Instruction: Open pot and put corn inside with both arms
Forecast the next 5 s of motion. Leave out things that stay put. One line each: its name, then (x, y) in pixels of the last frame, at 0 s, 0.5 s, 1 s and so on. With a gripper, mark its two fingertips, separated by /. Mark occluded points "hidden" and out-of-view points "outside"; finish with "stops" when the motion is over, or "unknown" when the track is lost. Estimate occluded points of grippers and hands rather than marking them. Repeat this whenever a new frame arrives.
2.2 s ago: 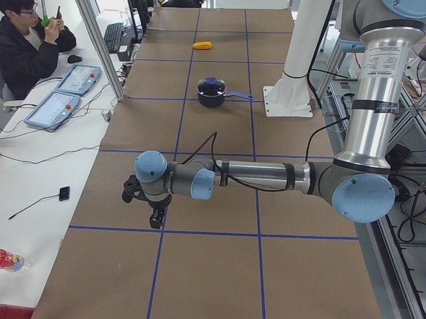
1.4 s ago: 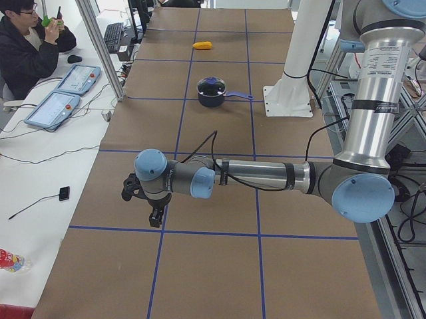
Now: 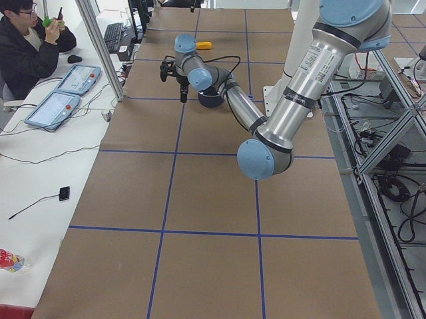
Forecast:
glass lid with blue knob: (211, 86) (211, 86) (211, 86) (211, 86) (211, 86) (211, 86) (210, 85) (209, 84) (207, 82) (201, 90) (194, 106)
robot's left gripper: (183, 103)/(185, 88) (193, 89)/(194, 75) (201, 75)/(202, 63) (211, 75)/(212, 65) (212, 82)/(213, 72) (211, 85)/(213, 76) (211, 87)/(212, 78) (210, 86)/(212, 80) (208, 83)/(209, 76) (201, 81)/(202, 74) (191, 97)/(194, 88)
robot's right gripper: (190, 11)/(191, 7) (187, 16)/(188, 12) (188, 24)/(189, 19) (192, 31)/(192, 26) (195, 36)/(194, 31) (195, 37)/(194, 32) (195, 37)/(194, 32) (195, 37)/(194, 32) (195, 37)/(194, 32) (196, 41)/(196, 36) (198, 44)/(197, 39)

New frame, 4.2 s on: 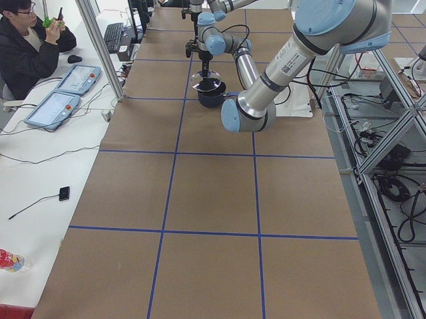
glass lid with blue knob: (206, 81) (198, 97) (190, 114) (184, 130) (185, 149) (185, 167) (185, 177) (184, 180) (184, 183) stops
robot's left gripper: (205, 80)/(206, 73) (197, 88)/(198, 80) (187, 106)/(190, 97) (180, 134)/(185, 125) (180, 160)/(186, 150) (181, 171)/(187, 162) (182, 180)/(188, 170) (181, 184)/(187, 174) stops
robot's right gripper: (195, 39)/(195, 34) (197, 43)/(196, 38) (199, 44)/(198, 38) (199, 43)/(198, 37) (200, 43)/(199, 36) (200, 45)/(199, 38) (201, 46)/(199, 39) (200, 46)/(199, 41) (200, 45)/(200, 43) (199, 45)/(199, 42) (195, 39)/(195, 37)

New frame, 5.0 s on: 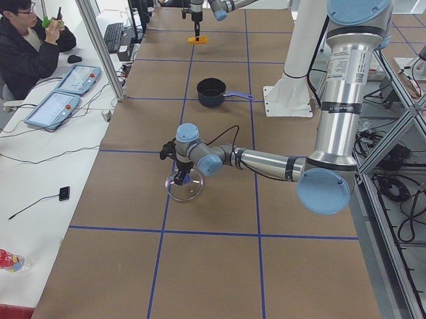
yellow corn cob: (198, 40) (201, 46) (205, 52) (208, 58) (210, 68) (212, 77) (213, 81) (213, 83) (212, 90) (212, 96) (212, 96)
robot's left gripper: (180, 184)/(187, 173) (179, 182)/(188, 168) (177, 176)/(186, 162) (169, 178)/(179, 162) (163, 183)/(174, 167) (161, 187)/(173, 170) (162, 191)/(174, 174) (162, 192)/(174, 175) (162, 191)/(174, 175) (160, 192)/(172, 175) (152, 196)/(166, 177)
robot's right gripper: (194, 38)/(194, 36) (192, 35)/(192, 33) (196, 46)/(197, 44) (205, 59)/(207, 57) (212, 71)/(213, 68) (209, 79)/(211, 76) (208, 82)/(209, 79) (210, 85)/(212, 82) (208, 86)/(210, 80) (192, 68)/(193, 60) (185, 37)/(184, 30)

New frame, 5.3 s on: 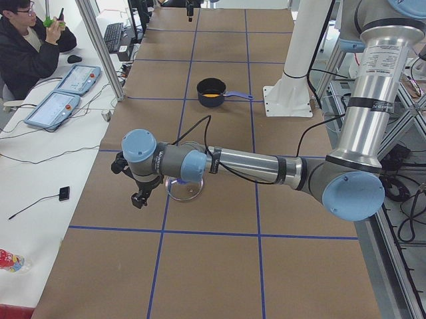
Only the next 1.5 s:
robot's left gripper: (145, 203)/(160, 183) (139, 217)/(155, 196) (138, 227)/(154, 205) (139, 230)/(155, 207)
robot's right gripper: (188, 22)/(186, 16) (192, 8)/(190, 2) (196, 4)/outside (195, 0)/outside

